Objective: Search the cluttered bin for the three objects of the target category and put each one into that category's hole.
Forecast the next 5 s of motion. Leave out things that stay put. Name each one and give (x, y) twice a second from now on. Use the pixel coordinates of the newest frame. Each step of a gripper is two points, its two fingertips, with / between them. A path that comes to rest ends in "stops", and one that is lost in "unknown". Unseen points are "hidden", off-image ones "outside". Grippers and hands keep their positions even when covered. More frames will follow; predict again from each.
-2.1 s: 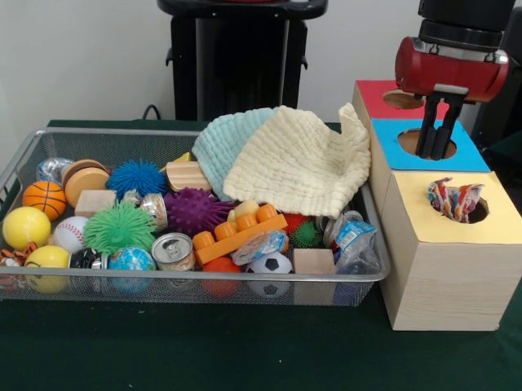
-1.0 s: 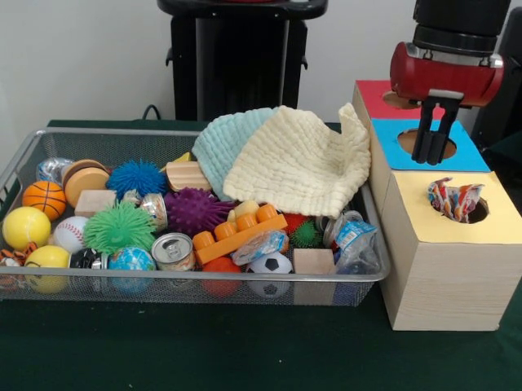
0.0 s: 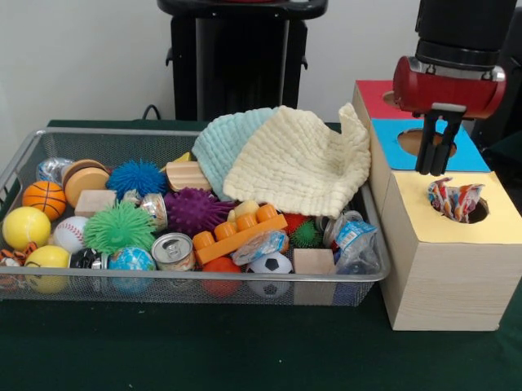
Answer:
crumpled colorful snack wrapper: (454, 201) (454, 201) (462, 203) (471, 206) (473, 209) (471, 212) (465, 218) hidden (463, 213) (463, 207) (463, 206)
gripper: (424, 173)/(424, 173) (422, 192)/(422, 192) (427, 207)/(427, 207) (452, 210)/(452, 210) (455, 212)/(455, 212) (451, 225)/(451, 225) (441, 255)/(441, 255) (442, 262)/(442, 262) (446, 240)/(446, 240) (474, 199)/(474, 199) (502, 165)/(502, 165)

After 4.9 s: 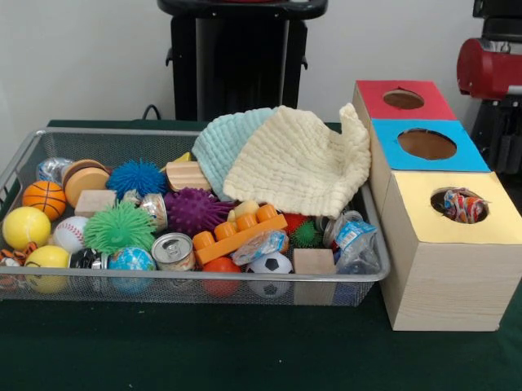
crumpled colorful snack wrapper: (463, 206) (463, 206) (463, 206) (463, 206) (463, 206) (461, 210) (459, 218) (458, 222) hidden hidden hidden
gripper: (498, 171)/(498, 171) (500, 165)/(500, 165) (478, 168)/(478, 168) (463, 172)/(463, 172) (461, 187)/(461, 187) (448, 199)/(448, 199) (444, 206)/(444, 206) (436, 218)/(436, 218) (429, 245)/(429, 245) (430, 258)/(430, 258) (434, 248)/(434, 248)

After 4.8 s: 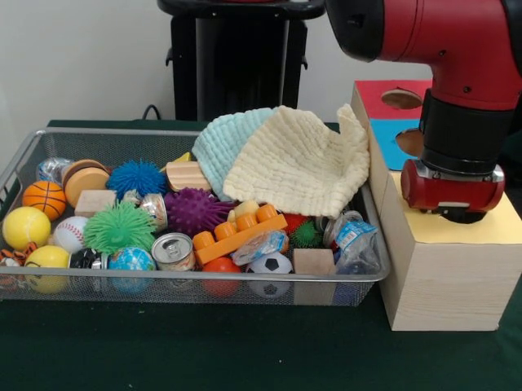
gripper: (432, 258)/(432, 258) (440, 214)/(440, 214) (443, 159)/(443, 159) (441, 139)/(441, 139) (439, 144)/(439, 144) (428, 169)/(428, 169) (419, 179)/(419, 179) (447, 182)/(447, 182) (476, 187)/(476, 187) (462, 199)/(462, 199) (440, 209)/(440, 209)

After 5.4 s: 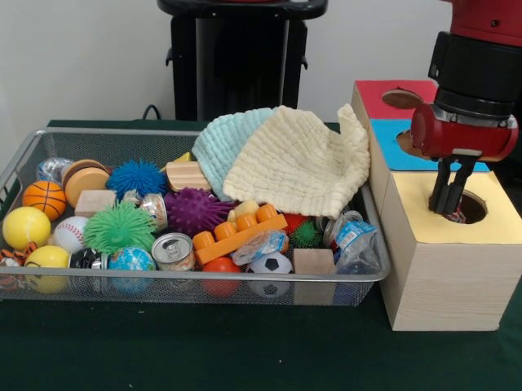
gripper: (438, 211)/(438, 211) (440, 212)/(440, 212) (441, 213)/(441, 213) (441, 214)/(441, 214) (441, 215)/(441, 215) (443, 217)/(443, 217) (444, 219)/(444, 219) (447, 219)/(447, 219) stops

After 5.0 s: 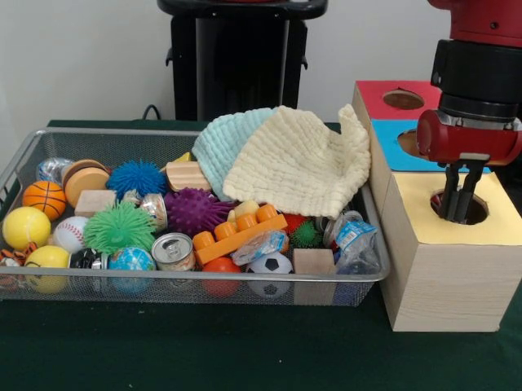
gripper: (449, 219)/(449, 219) (449, 218)/(449, 218) (449, 218)/(449, 218) (449, 218)/(449, 218) (449, 218)/(449, 218) (443, 216)/(443, 216) (445, 218)/(445, 218) (445, 217)/(445, 217) (441, 214)/(441, 214) (431, 199)/(431, 199) (434, 198)/(434, 198)

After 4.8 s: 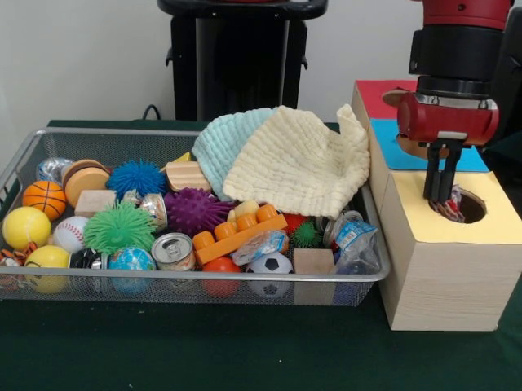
crumpled colorful snack wrapper: (447, 204) (449, 207) (452, 216) (450, 220) (450, 220) (449, 218) (446, 209) stops
gripper: (432, 199)/(432, 199) (439, 200)/(439, 200) (444, 214)/(444, 214) (432, 230)/(432, 230) (432, 240)/(432, 240) (430, 245)/(430, 245) (435, 202)/(435, 202) (420, 142)/(420, 142) (400, 139)/(400, 139) (393, 151)/(370, 148) (384, 157)/(350, 153)

